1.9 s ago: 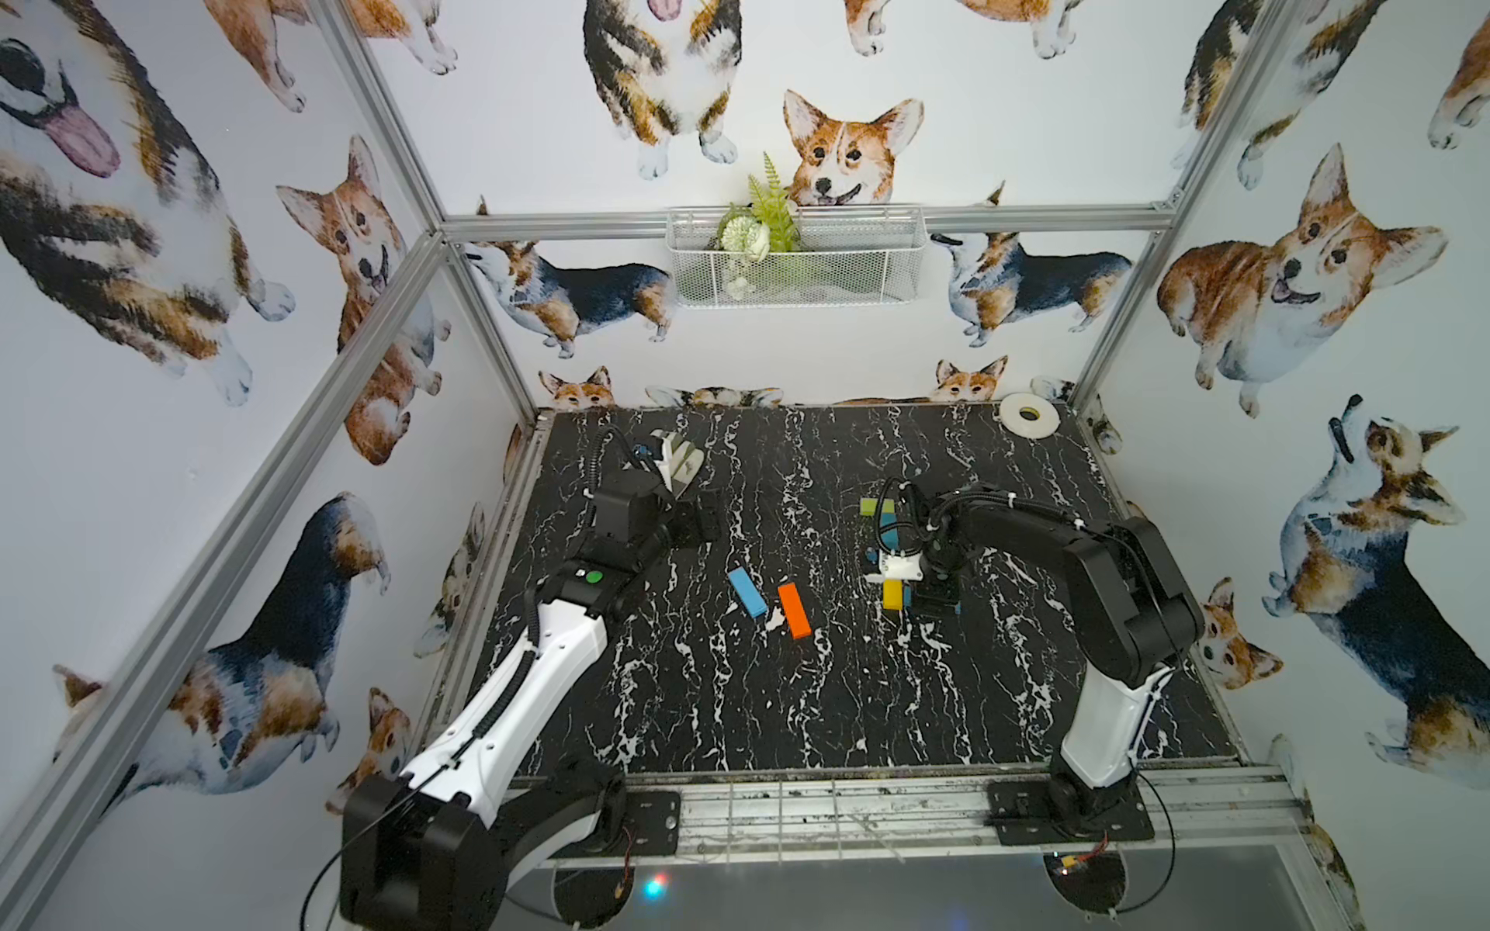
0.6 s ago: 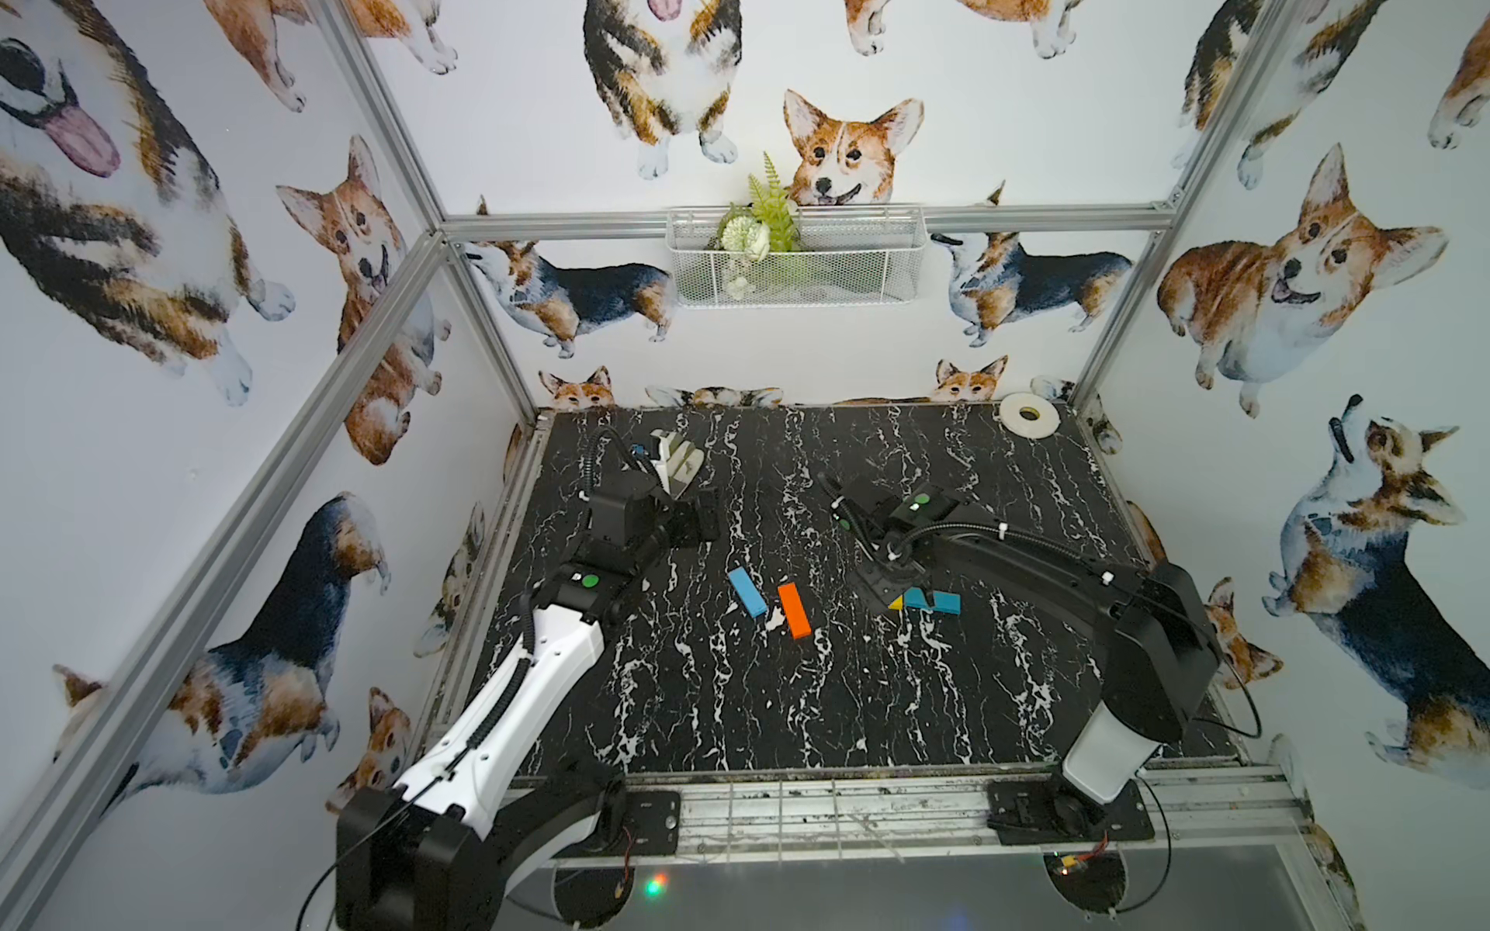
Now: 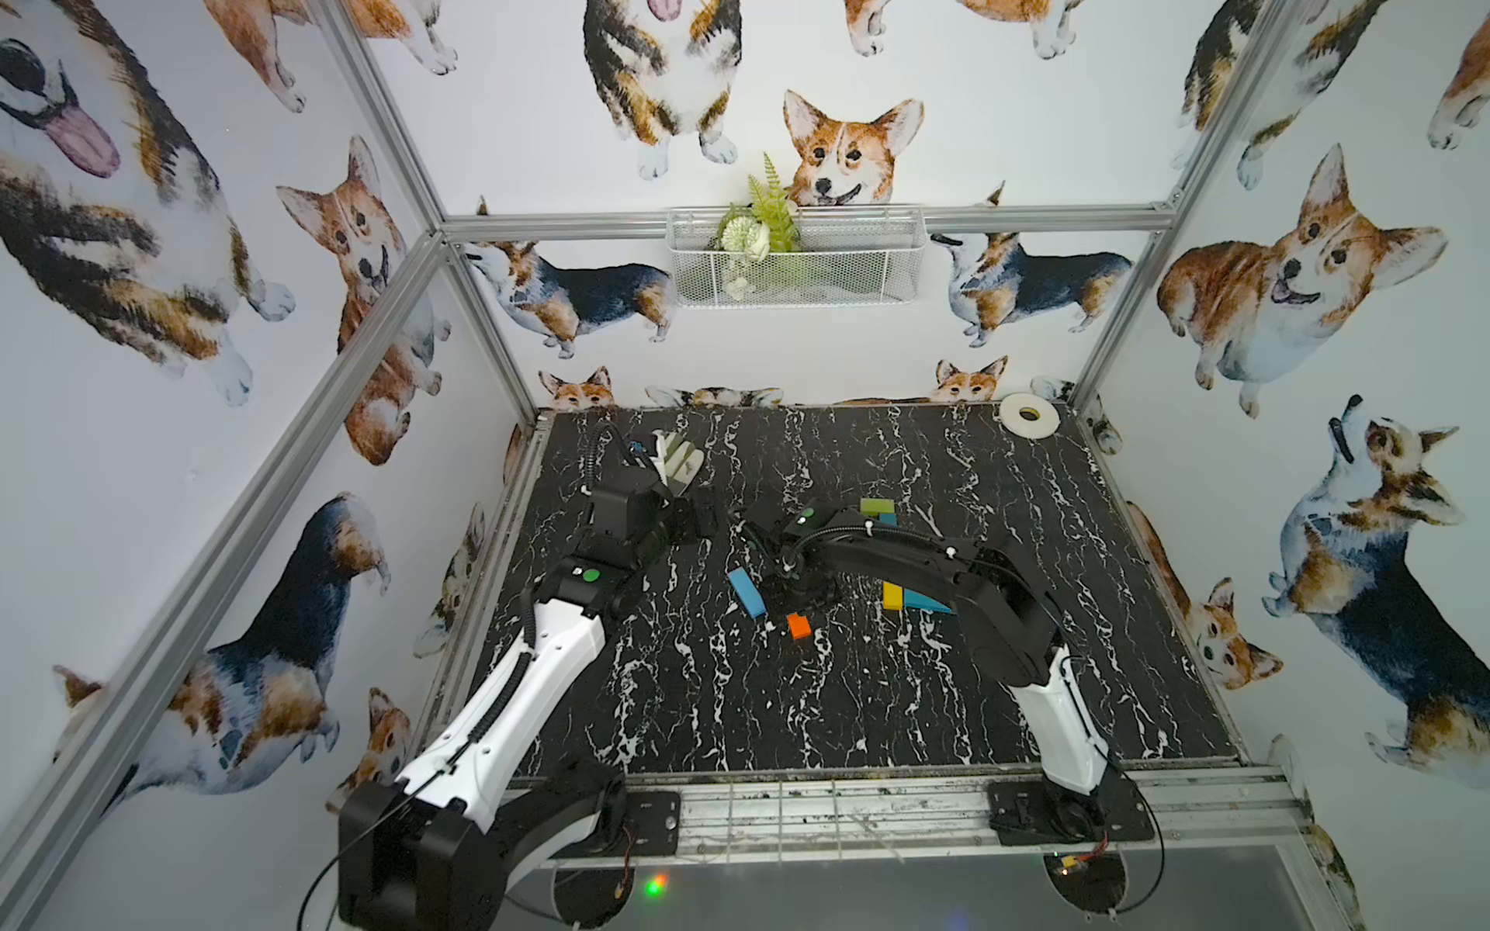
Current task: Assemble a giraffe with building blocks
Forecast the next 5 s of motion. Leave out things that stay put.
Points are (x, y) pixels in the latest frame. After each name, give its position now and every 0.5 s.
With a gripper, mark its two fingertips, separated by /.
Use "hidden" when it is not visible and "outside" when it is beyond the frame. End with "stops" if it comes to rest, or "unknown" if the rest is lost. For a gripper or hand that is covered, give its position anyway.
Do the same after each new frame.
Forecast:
right gripper: (771, 610)/(812, 598) (778, 619)/(815, 610) (781, 619)/(814, 610) (783, 619)/(812, 609) (785, 620)/(813, 608) (786, 620)/(815, 609) (787, 621)/(817, 610) (825, 596)/(848, 609) (835, 581)/(855, 593) (826, 576)/(840, 592) (803, 611)/(825, 612)

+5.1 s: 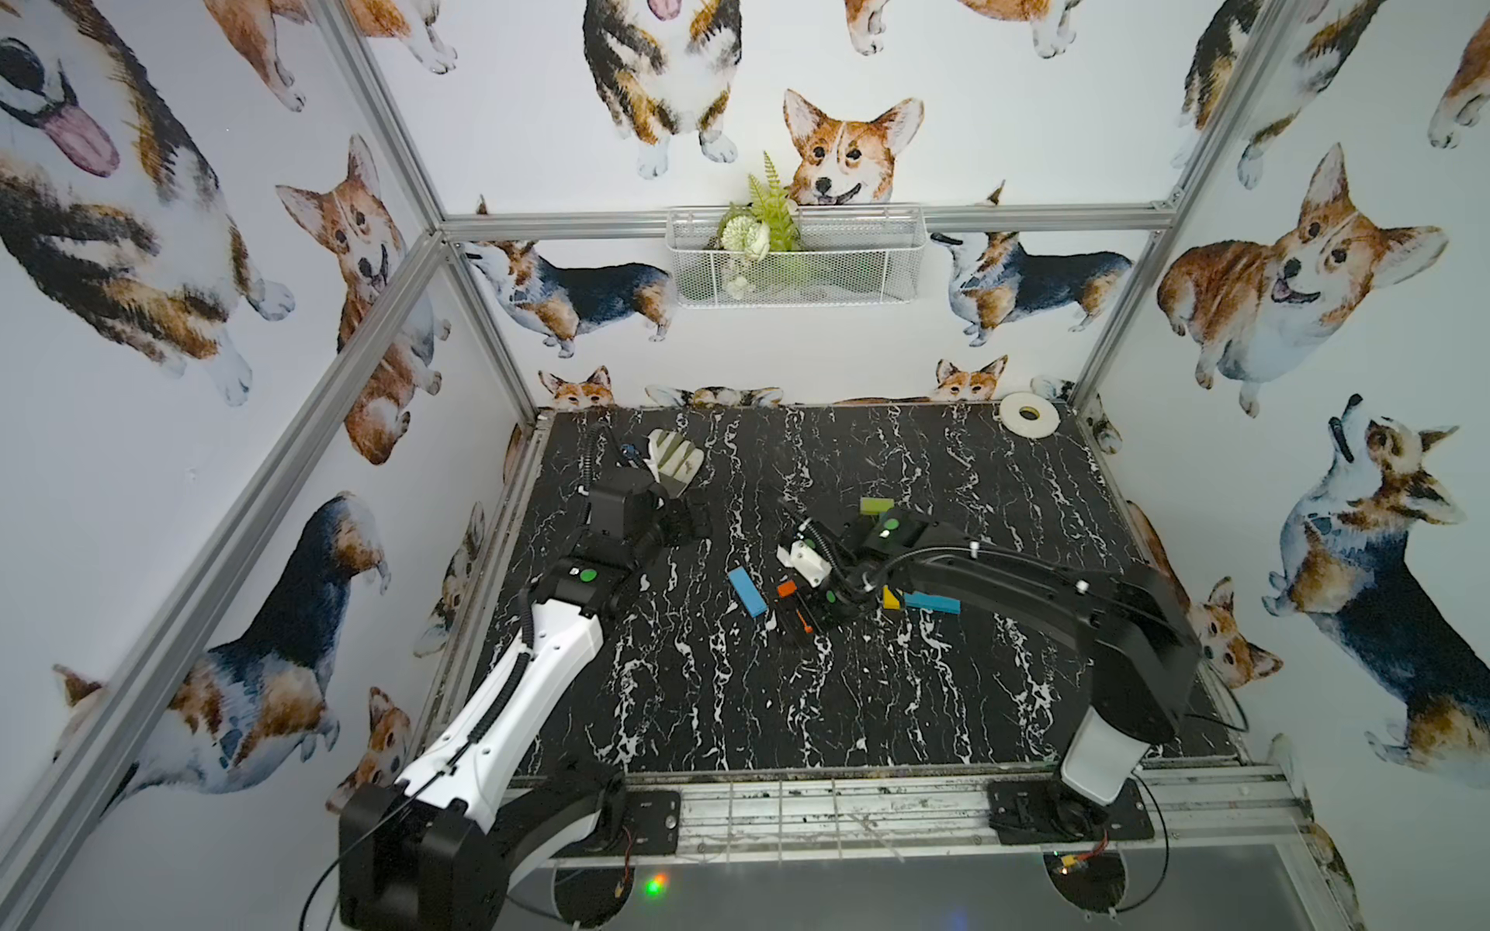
orange block: (796, 607) (796, 607) (796, 605) (804, 601) (871, 617) (930, 638) (940, 641) hidden hidden hidden (957, 640)
right gripper: (798, 621)/(824, 617) (789, 619)/(815, 607) (788, 615)/(813, 603) (795, 611)/(820, 599) (861, 628)/(887, 617) (919, 647)/(945, 639) (928, 648)/(954, 641) (937, 645)/(963, 638) stops

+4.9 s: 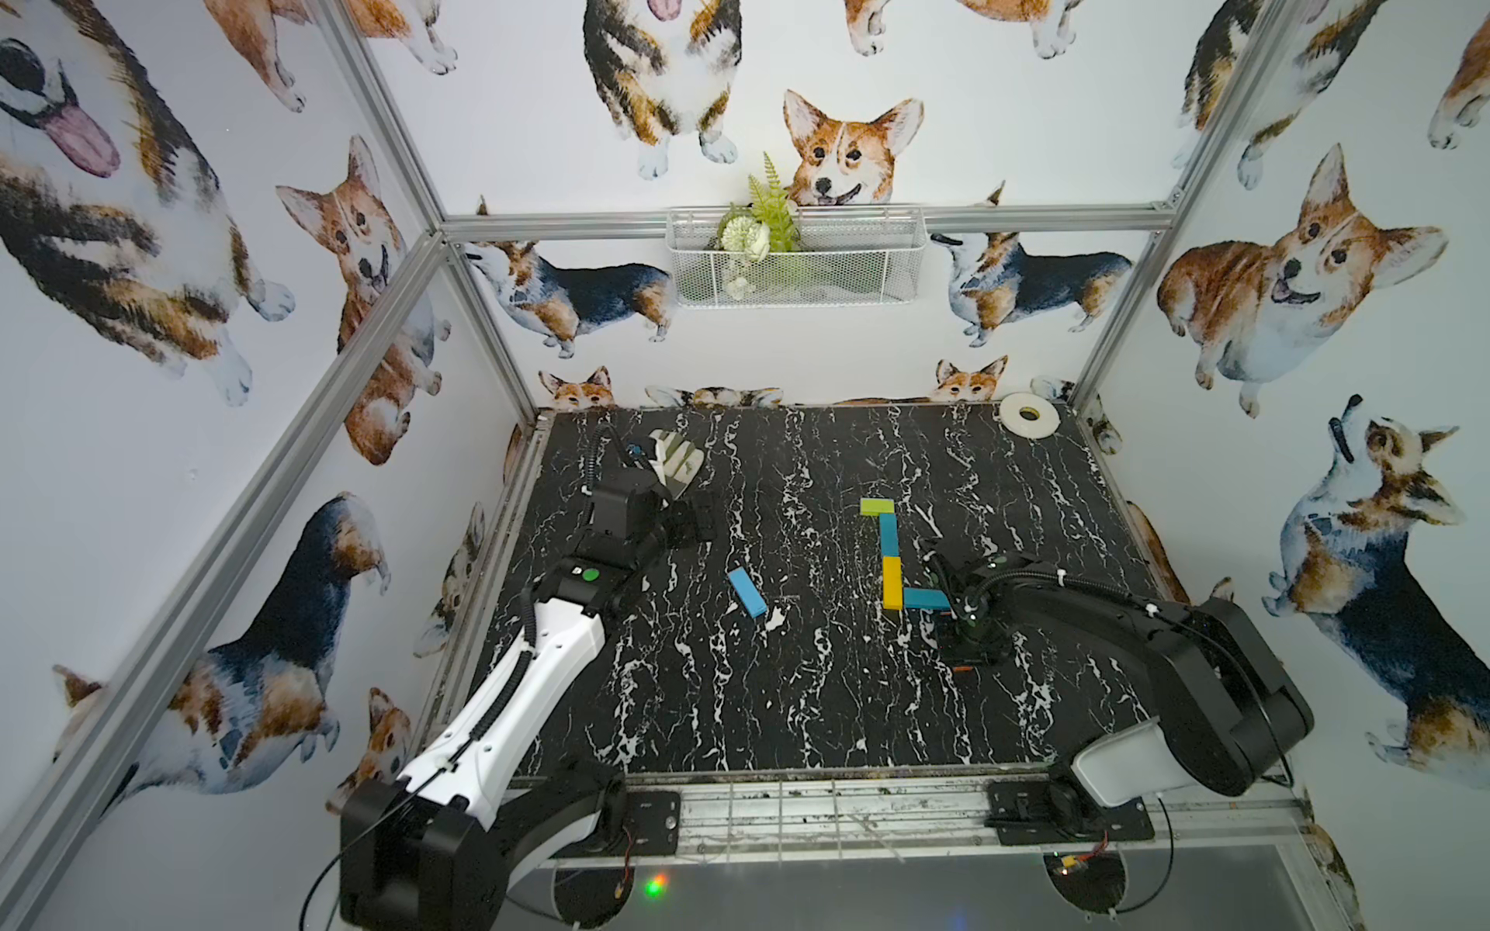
light blue block: (747, 591) (747, 591) (747, 591) (747, 591) (747, 591) (747, 591) (747, 591) (750, 594) (753, 593) (773, 596) (848, 623)
left gripper: (701, 500)/(710, 535) (699, 499)/(708, 534) (697, 498)/(706, 533) (705, 518)/(722, 535) (719, 552)/(750, 538) (745, 582)/(782, 563) (733, 600)/(778, 584) (736, 600)/(766, 587) (741, 598)/(767, 588) (761, 600)/(787, 594) (837, 621)/(862, 630)
right gripper: (940, 642)/(976, 635) (869, 637)/(905, 630) (797, 631)/(834, 624) (817, 612)/(854, 608) (899, 584)/(934, 587) (940, 591)/(943, 621) (950, 598)/(952, 633) (954, 598)/(957, 633) (956, 598)/(958, 633) (968, 591)/(969, 626) (999, 571)/(996, 607)

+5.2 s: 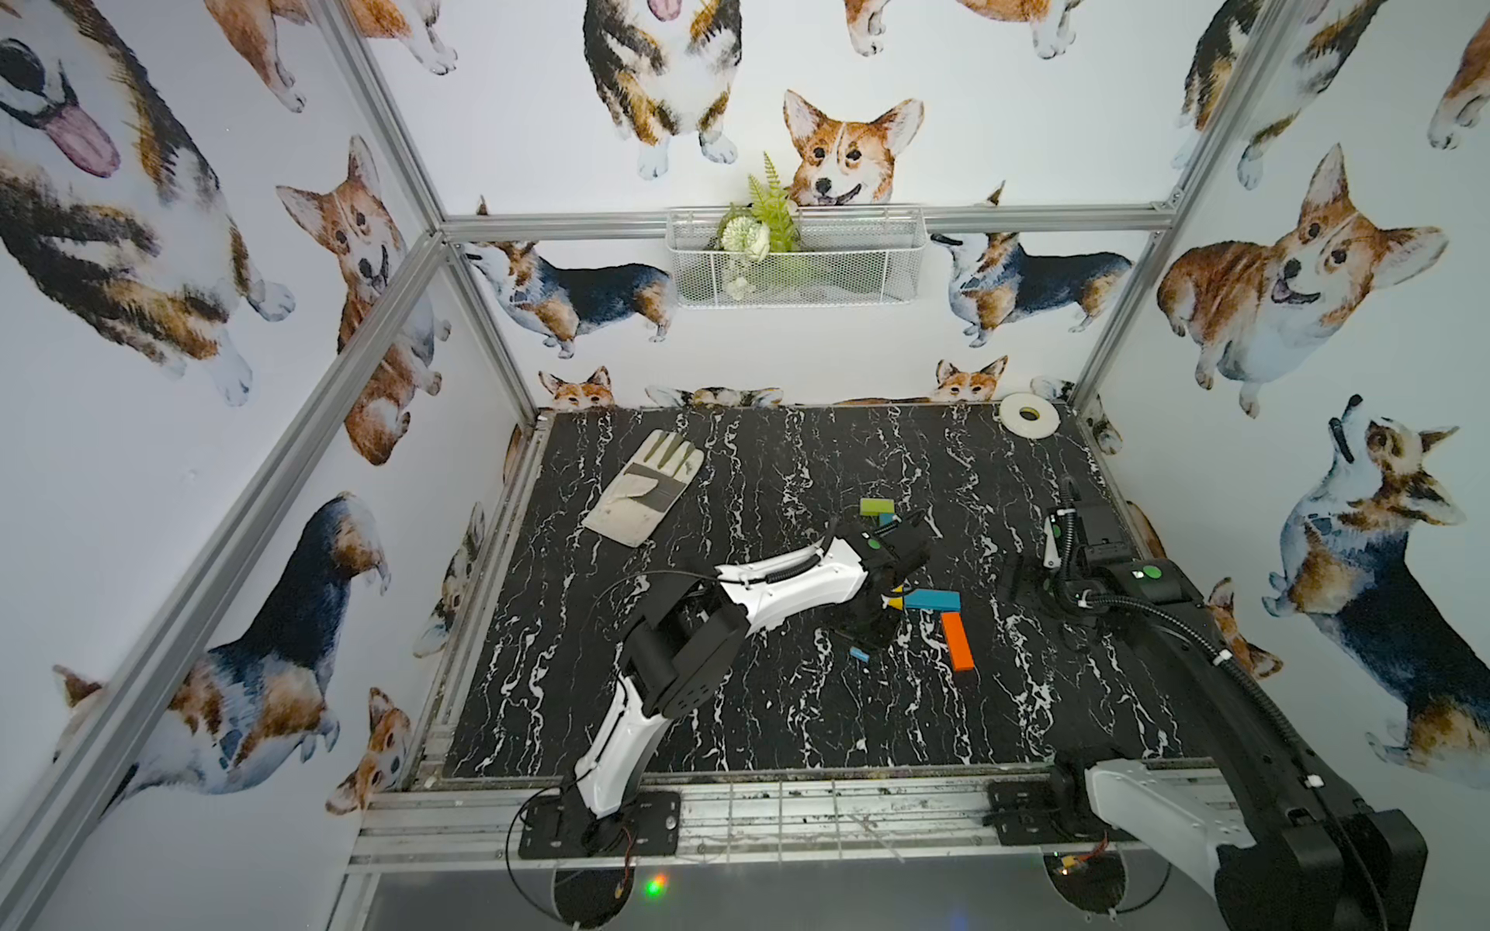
left gripper: (857, 631)/(882, 642) (864, 635)/(889, 645) (866, 633)/(892, 645) (867, 628)/(898, 642) (868, 624)/(904, 640) (868, 619)/(910, 638) (744, 554)/(779, 566) (619, 489)/(647, 493) (629, 552)/(661, 556) (647, 552)/(673, 556) (647, 548)/(673, 553)
right gripper: (1008, 568)/(1003, 605) (1006, 568)/(1001, 605) (1003, 568)/(999, 605) (1003, 568)/(999, 605) (1003, 568)/(999, 605) (1003, 568)/(999, 605) (1005, 539)/(1002, 575) (1006, 510)/(1006, 545) (992, 563)/(996, 594) (985, 559)/(990, 587) (988, 552)/(993, 582)

